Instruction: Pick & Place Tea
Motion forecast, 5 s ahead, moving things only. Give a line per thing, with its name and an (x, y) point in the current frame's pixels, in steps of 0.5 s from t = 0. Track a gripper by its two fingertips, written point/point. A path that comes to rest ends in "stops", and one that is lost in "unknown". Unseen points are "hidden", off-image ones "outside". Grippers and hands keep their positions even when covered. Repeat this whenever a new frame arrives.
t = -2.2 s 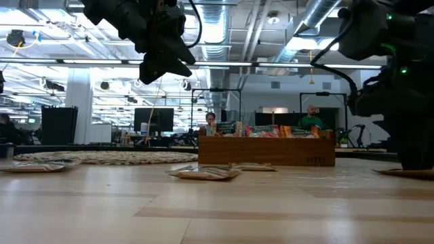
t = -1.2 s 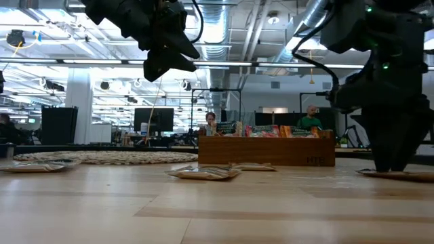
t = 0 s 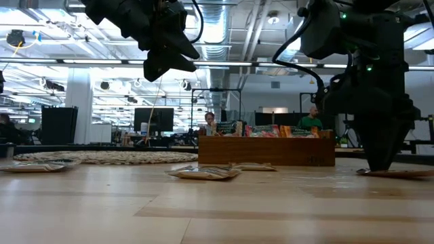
tan tea packet: (399, 174) (398, 165) (400, 145) (315, 76) (266, 42) (239, 31) (238, 33) (234, 35) (229, 34) (222, 57) (223, 79)
robot's left gripper: (196, 68)/(198, 57) (196, 68)/(198, 57) (197, 67)/(200, 55) (218, 29)/(219, 14) (222, 16)/outside (221, 28)/(224, 14) (219, 36)/(223, 23) (218, 37)/(222, 25) (219, 34)/(219, 34) (215, 47)/(215, 47) (221, 65)/(221, 65)
robot's right gripper: (385, 187)/(388, 186) (384, 185)/(384, 185) (381, 154)/(381, 154) (310, 75)/(310, 75) (250, 36)/(250, 36) (241, 29)/(241, 29) (239, 29)/(239, 29) (234, 29)/(234, 29) (232, 28)/(232, 28) (243, 42)/(250, 47) (281, 50)/(288, 54)

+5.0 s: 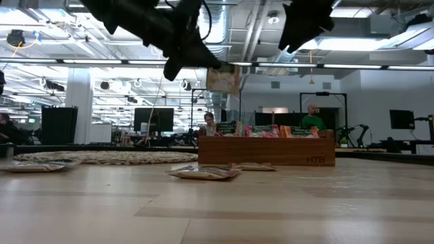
tan tea packet: (223, 79) (227, 96) (232, 114) (229, 120) (226, 123) (226, 129) (226, 134) stops
robot's left gripper: (221, 65)/(221, 65) (224, 86)/(224, 86) (231, 101)/(231, 101) (224, 112)/(224, 112) (223, 111)/(223, 111) (223, 111)/(223, 111) (224, 111)/(225, 111) (222, 98)/(225, 99) (201, 79)/(201, 75) (166, 94)/(168, 91) (88, 110)/(90, 106)
robot's right gripper: (281, 50)/(288, 54) (278, 56)/(285, 58) (277, 55)/(284, 58) (276, 53)/(282, 56) (275, 52)/(282, 55) (275, 52)/(282, 55) (275, 52)/(282, 55) (275, 52)/(282, 55) (285, 49)/(290, 52) (287, 30)/(289, 35) (287, 32)/(289, 37)

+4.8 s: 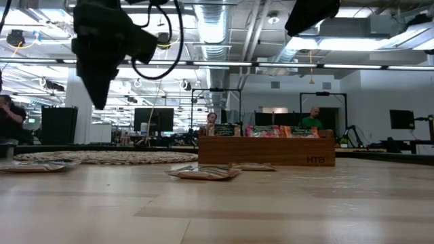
tan tea packet: (37, 166) (37, 166) (37, 166) (37, 166) (38, 166) (39, 163) (75, 144) (146, 91) (221, 77) (231, 98) (230, 106)
robot's left gripper: (101, 109)/(102, 106) (78, 109)/(81, 104) (69, 112)/(69, 105) (41, 145)/(39, 144) (41, 164)/(37, 167) (40, 171)/(36, 175) (55, 147)/(55, 147) (142, 63)/(142, 63) (214, 62)/(214, 62) (224, 79)/(224, 79) (225, 98)/(225, 98)
robot's right gripper: (287, 32)/(289, 37) (287, 32)/(289, 37) (288, 32)/(289, 37) (288, 31)/(289, 37) (287, 31)/(288, 36) (287, 31)/(288, 36) (287, 31)/(288, 36) (287, 31)/(288, 36) (314, 51)/(314, 51) (330, 32)/(331, 33) (346, 13)/(345, 23)

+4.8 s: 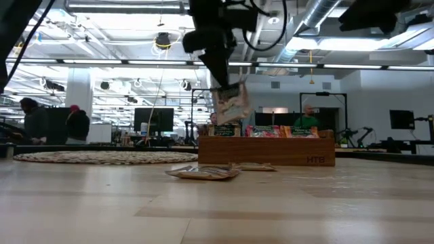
tan tea packet: (231, 102) (228, 112) (224, 122) (223, 127) (224, 126) (224, 138) stops
robot's left gripper: (226, 87)/(226, 87) (218, 104)/(218, 104) (218, 110)/(218, 110) (216, 118)/(216, 118) (219, 116)/(219, 116) (218, 110)/(215, 113) (217, 69)/(215, 60) (222, 107)/(218, 100) (213, 145)/(209, 145) (210, 171)/(205, 173) (204, 179)/(201, 181)
robot's right gripper: (339, 23)/(340, 30) (352, 13)/(349, 25) (352, 15)/(349, 27) (352, 20)/(350, 32) (352, 20)/(350, 32) (352, 20)/(350, 32) (352, 20)/(350, 32) (352, 24)/(350, 35) (353, 25)/(350, 35) (353, 27)/(351, 37) (353, 28)/(351, 39)

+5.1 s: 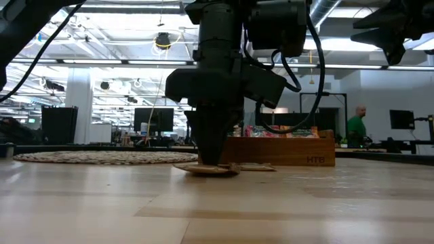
tan tea packet: (207, 169) (216, 138) (226, 107) (227, 110) (225, 123) (225, 127) (225, 127) (224, 138) stops
robot's left gripper: (204, 180)/(202, 180) (189, 150)/(189, 150) (225, 73)/(225, 73) (225, 93)/(225, 93) (220, 111)/(220, 111) (222, 114)/(222, 114) (222, 114)/(222, 114) (222, 113)/(221, 116) (245, 95)/(241, 89) (254, 126)/(258, 125) (258, 144)/(261, 145)

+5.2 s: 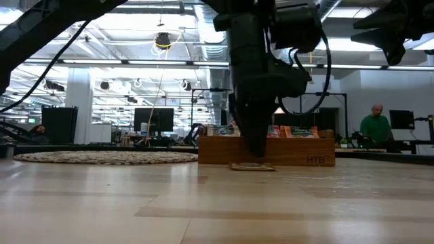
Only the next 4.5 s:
tan tea packet: (253, 167) (251, 166) (249, 165) (251, 168) (253, 170) (251, 170) (247, 167) (248, 155) (237, 82) (227, 113)
robot's left gripper: (254, 154)/(258, 156) (251, 164)/(255, 164) (253, 141)/(260, 140) (250, 170)/(257, 169) (259, 133)/(268, 127) (237, 170)/(241, 172) (239, 175)/(241, 176) (239, 153)/(239, 153) (231, 77)/(231, 77) (225, 101)/(225, 101)

